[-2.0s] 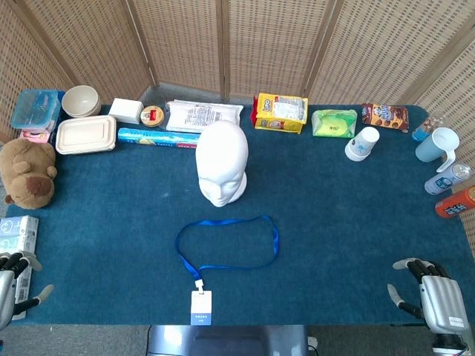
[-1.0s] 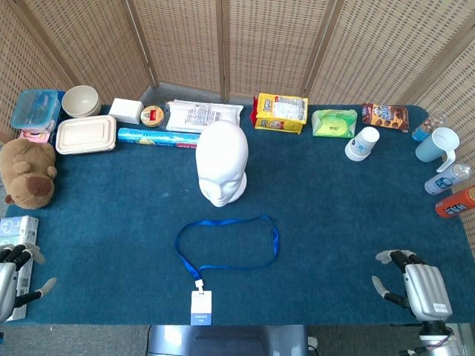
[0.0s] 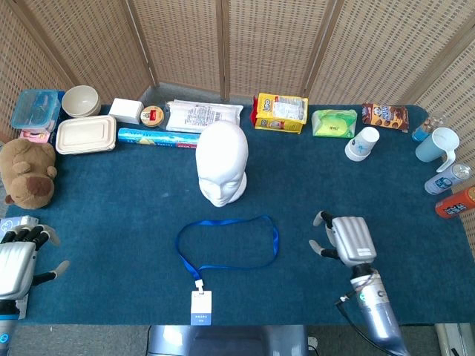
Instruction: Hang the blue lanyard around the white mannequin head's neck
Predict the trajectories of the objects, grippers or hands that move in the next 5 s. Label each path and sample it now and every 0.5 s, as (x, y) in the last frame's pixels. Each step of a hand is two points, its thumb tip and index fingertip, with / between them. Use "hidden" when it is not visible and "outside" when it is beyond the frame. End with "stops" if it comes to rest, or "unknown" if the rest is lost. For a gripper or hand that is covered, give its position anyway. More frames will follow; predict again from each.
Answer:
left robot hand: (68, 262)/(59, 244) (72, 257)/(64, 240) (74, 254)/(67, 236) (76, 254)/(68, 237) (72, 254)/(64, 236) (74, 252)/(67, 235) (76, 252)/(69, 234) (77, 252)/(69, 234) (80, 251)/(73, 233) (94, 244)/(88, 225) (127, 237)/(120, 220)
right robot hand: (310, 242)/(315, 224) (281, 239)/(284, 223) (271, 236)/(275, 221) (269, 234)/(274, 220) (267, 232)/(272, 220) (275, 230)/(280, 222) (274, 227)/(279, 223) (273, 225)/(277, 222) (272, 226)/(275, 223) stops

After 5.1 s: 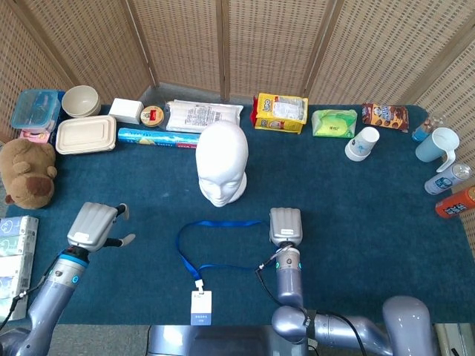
blue lanyard with badge: (219, 265) (219, 266) (220, 266) (220, 266) (221, 265) (222, 265) (224, 264) (222, 263) (216, 255) (206, 239) (202, 219)
left robot hand: (134, 236)/(127, 219) (165, 235)/(158, 220) (181, 234)/(174, 222) (186, 234)/(179, 224) (190, 232)/(183, 226) (193, 230)/(186, 226) (192, 228)/(186, 226) (189, 226)/(183, 225) (179, 219)/(172, 219) (167, 206)/(158, 208) (161, 193)/(153, 197)
right robot hand: (271, 229)/(272, 225) (272, 231)/(274, 227) (276, 232)/(278, 227) (279, 232)/(280, 227) (281, 232)/(283, 227) (284, 231)/(286, 227) (285, 231)/(288, 227) (283, 231)/(286, 227) (272, 233)/(276, 230) (263, 229)/(269, 226) (263, 209)/(269, 206)

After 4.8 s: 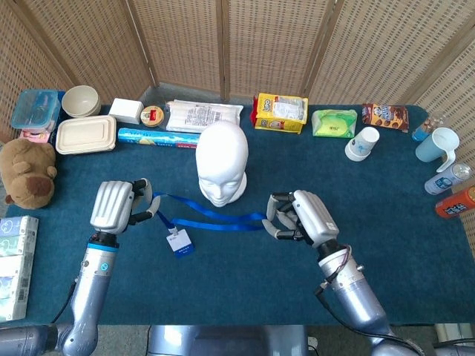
blue lanyard with badge: (201, 226) (204, 207) (209, 190) (214, 177) (214, 167) (216, 159) (219, 152) (225, 154) (226, 160) (217, 181) (217, 183)
left robot hand: (158, 197)/(150, 202) (165, 187)/(157, 191) (174, 177)/(166, 182) (179, 165)/(172, 172) (174, 154)/(167, 160) (164, 148)/(158, 155) (161, 145)/(155, 152) (167, 142)/(161, 148) (176, 139)/(169, 146) (177, 139)/(163, 122) (160, 148)/(144, 125)
right robot hand: (263, 221)/(269, 218) (261, 190)/(268, 187) (260, 159)/(267, 157) (261, 134)/(268, 133) (265, 125)/(272, 123) (275, 122)/(282, 120) (284, 119)/(290, 117) (285, 115)/(290, 114) (279, 113)/(285, 112) (256, 124)/(262, 102) (257, 126)/(264, 100)

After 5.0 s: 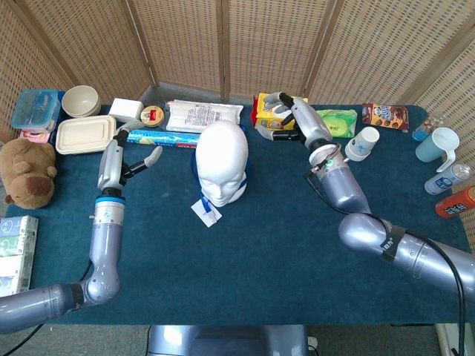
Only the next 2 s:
left robot hand: (160, 148)/(144, 125) (133, 180)/(117, 151) (104, 214)/(89, 179) (80, 251)/(66, 222) (66, 274)/(51, 248)
right robot hand: (257, 126)/(264, 100) (289, 152)/(295, 124) (328, 192)/(336, 163) (375, 240)/(387, 214) (391, 262)/(405, 236)

